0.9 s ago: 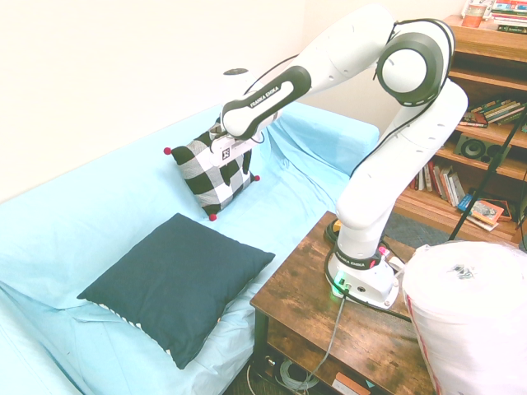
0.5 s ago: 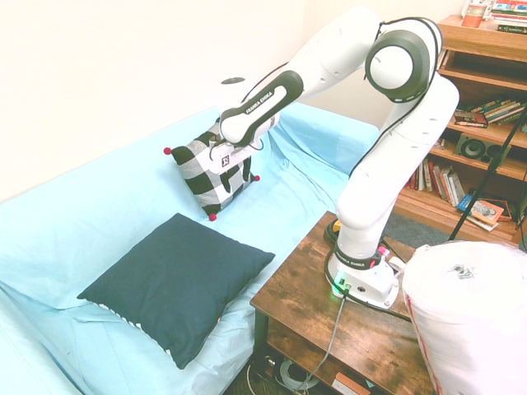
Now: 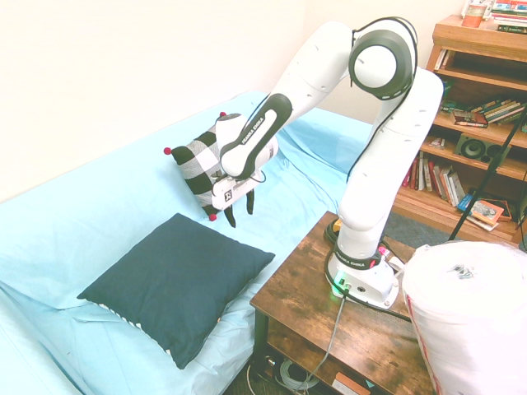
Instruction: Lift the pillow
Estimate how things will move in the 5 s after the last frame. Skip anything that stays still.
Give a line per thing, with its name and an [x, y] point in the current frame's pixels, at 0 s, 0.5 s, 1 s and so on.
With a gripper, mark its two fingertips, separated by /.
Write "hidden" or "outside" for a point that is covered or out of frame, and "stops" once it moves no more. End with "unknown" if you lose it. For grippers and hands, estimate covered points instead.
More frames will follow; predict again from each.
navy and striped pillow: [175, 285] [175, 285] [175, 285] [175, 285] [175, 284] [169, 280] [159, 268] [147, 257] [133, 243] [118, 235] [107, 228]
robot gripper: [234, 227]/[250, 214] [235, 258]/[251, 243] [242, 282]/[258, 266] [248, 300]/[263, 282] [242, 302]/[259, 286] [226, 293]/[243, 278] [207, 272]/[225, 258] [184, 244]/[203, 232] [155, 219]/[174, 209] [135, 202]/[155, 195] [118, 190]/[138, 184]

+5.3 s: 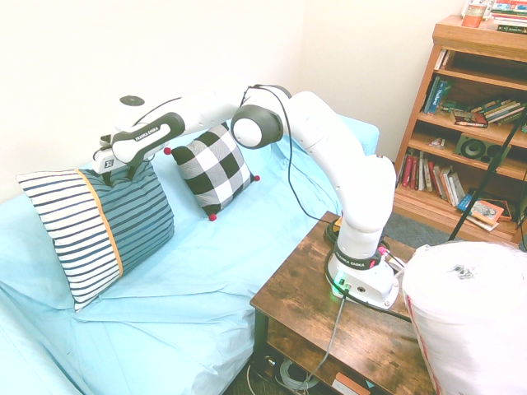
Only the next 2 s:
robot gripper: [110, 186]/[130, 179] [104, 180]/[125, 173] [106, 174]/[128, 167] [139, 167]/[161, 158] [166, 169]/[187, 157]

